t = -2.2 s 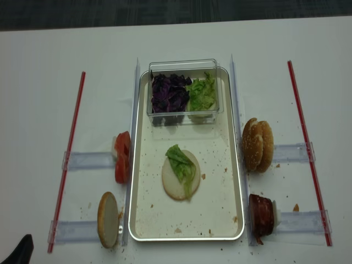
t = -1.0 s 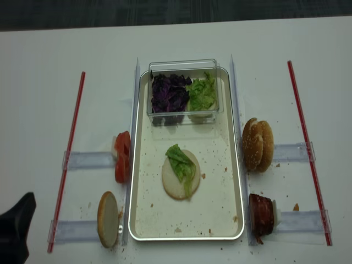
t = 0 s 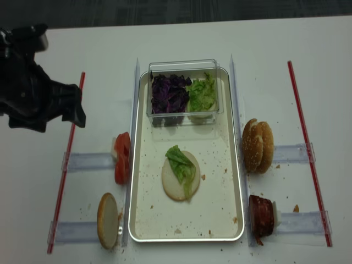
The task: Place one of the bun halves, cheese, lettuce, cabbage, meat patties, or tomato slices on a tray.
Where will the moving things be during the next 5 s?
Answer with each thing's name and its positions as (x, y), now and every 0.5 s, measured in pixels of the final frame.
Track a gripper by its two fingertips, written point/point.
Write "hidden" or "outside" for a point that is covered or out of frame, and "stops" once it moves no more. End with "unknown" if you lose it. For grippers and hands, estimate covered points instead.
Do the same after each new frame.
black robot gripper: (43, 131)/(84, 127) (64, 149)/(100, 149) (73, 135)/(104, 136) (97, 139)/(126, 142) (109, 148)/(136, 151) (113, 149)/(138, 151) (117, 148)/(140, 150) (119, 151)/(140, 153) (120, 150)/(137, 151) (121, 150)/(134, 151) (122, 150)/(130, 151)

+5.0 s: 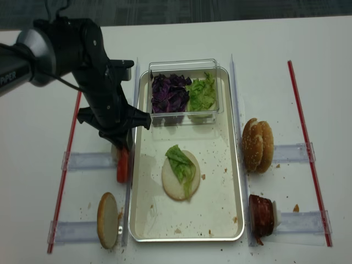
red tomato slice: (124, 156) (124, 155) (124, 147) (124, 139) (134, 138) (160, 133) (174, 129) (180, 140) (186, 151) (187, 162) (182, 172)
black robot gripper: (122, 150)/(130, 151) (122, 150)/(127, 152) (122, 141)/(127, 143) (122, 133)/(127, 135) (131, 133)/(136, 134) (157, 128)/(161, 129) (172, 125)/(175, 124) (178, 135)/(182, 134) (184, 146)/(188, 144) (185, 157)/(189, 155) (181, 166)/(184, 164)

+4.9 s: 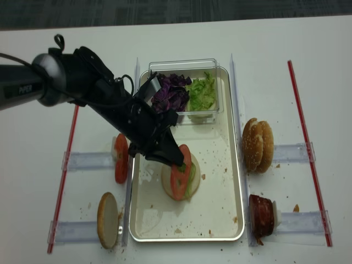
black robot gripper: (180, 166)/(183, 164) (185, 164)/(188, 162) (182, 168)/(186, 165) (181, 172)/(184, 169) (181, 171)/(184, 169) (179, 171)/(184, 167) (172, 166)/(185, 158) (170, 161)/(187, 151) (164, 151)/(183, 144) (144, 128)/(166, 126) (121, 110)/(146, 115)

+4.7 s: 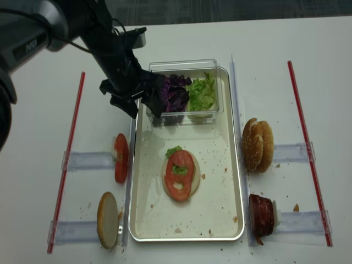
black robot gripper: (135, 118)/(159, 118) (113, 106)/(139, 113) (103, 100)/(130, 110) (74, 96)/(102, 102) (64, 96)/(92, 101) (57, 102)/(87, 107) (51, 109)/(83, 114) (39, 131)/(73, 136) (18, 180)/(55, 183) (12, 219)/(46, 209) (12, 246)/(38, 232)

